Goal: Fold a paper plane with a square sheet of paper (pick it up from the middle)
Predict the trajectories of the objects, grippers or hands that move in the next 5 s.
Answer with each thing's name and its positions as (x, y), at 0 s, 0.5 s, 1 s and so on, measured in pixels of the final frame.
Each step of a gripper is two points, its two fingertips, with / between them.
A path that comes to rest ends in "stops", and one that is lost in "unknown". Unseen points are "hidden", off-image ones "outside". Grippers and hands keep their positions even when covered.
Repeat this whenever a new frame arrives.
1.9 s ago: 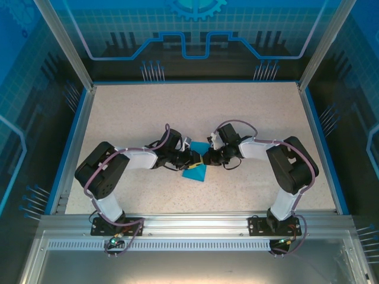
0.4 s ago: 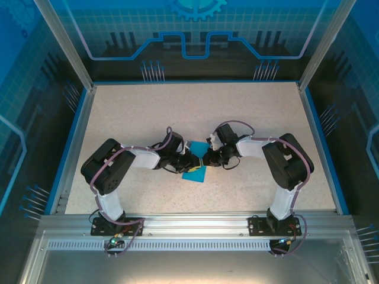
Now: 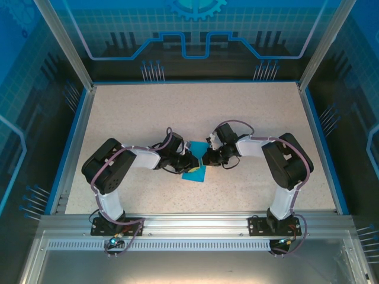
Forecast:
robot's right gripper: (203, 164)/(204, 164) (202, 162)/(205, 162) (203, 166)/(206, 166) (200, 173)/(201, 173) (203, 178)/(204, 178) (200, 178)/(202, 178) (202, 173)/(209, 173) (199, 174)/(204, 175) stops

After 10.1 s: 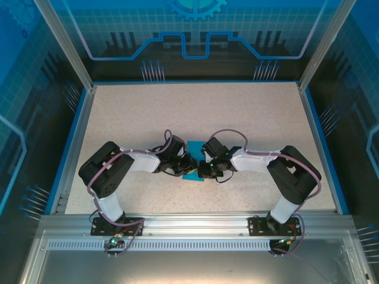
robot's left gripper: (196, 169)/(197, 168) (194, 164)/(196, 163) (191, 162)/(193, 161) (185, 156)/(188, 155) (193, 160)/(195, 159) (189, 163)/(191, 162) (190, 163)/(191, 162) (190, 163)/(191, 162) (190, 163)/(191, 162) (190, 163)/(193, 161) (192, 164)/(196, 161)
robot's right gripper: (200, 175)/(201, 176) (201, 177)/(202, 177) (201, 177)/(203, 177) (202, 177)/(203, 177) (202, 177)/(203, 177) (203, 177)/(205, 177) (194, 167)/(196, 167) (195, 172)/(197, 172) (203, 180)/(205, 180) (209, 175)/(212, 175) (203, 160)/(207, 161)

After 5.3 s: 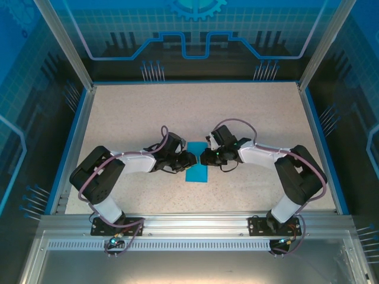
folded blue paper: (197, 162) (197, 162) (197, 162) (198, 161) (198, 160) (195, 158) (172, 149) (170, 147) (177, 148) (188, 151) (199, 153)
robot's left gripper: (192, 165)/(196, 163) (190, 169)/(196, 165) (191, 168)/(197, 165) (193, 166)/(199, 162) (198, 162)/(201, 160) (195, 162)/(195, 162) (175, 142)/(176, 142) (176, 144)/(178, 145) (188, 152)/(194, 153) (196, 155)/(204, 156) (202, 151)/(215, 152)
robot's right gripper: (202, 162)/(204, 162) (205, 161)/(207, 162) (205, 160)/(208, 160) (206, 160)/(208, 160) (208, 159)/(210, 159) (217, 147)/(228, 150) (232, 143)/(251, 149) (235, 144)/(253, 150) (236, 147)/(254, 155) (236, 148)/(254, 156) (230, 148)/(247, 155)

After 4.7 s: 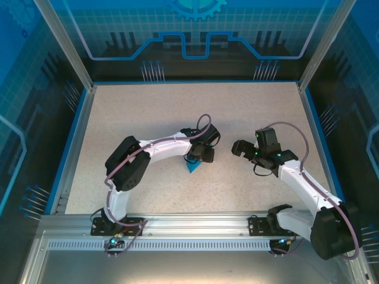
folded blue paper: (193, 152) (200, 153) (202, 154) (202, 155) (202, 155) (201, 155) (201, 155) (201, 155) (202, 156) stops
robot's left gripper: (198, 157)/(208, 158) (199, 149)/(215, 150) (182, 153)/(197, 147) (195, 150)/(205, 146) (194, 154)/(205, 149) (194, 153)/(205, 148) (193, 153)/(205, 148) (193, 153)/(205, 148) (194, 154)/(205, 148) (196, 155)/(207, 150) (195, 157)/(205, 152)
robot's right gripper: (236, 149)/(253, 156) (223, 148)/(238, 154) (206, 161)/(219, 166) (207, 161)/(219, 166) (206, 162)/(217, 167) (202, 166)/(213, 170) (202, 169)/(210, 173) (204, 169)/(209, 172) (211, 172)/(211, 172) (215, 177)/(215, 177) (210, 170)/(210, 170)

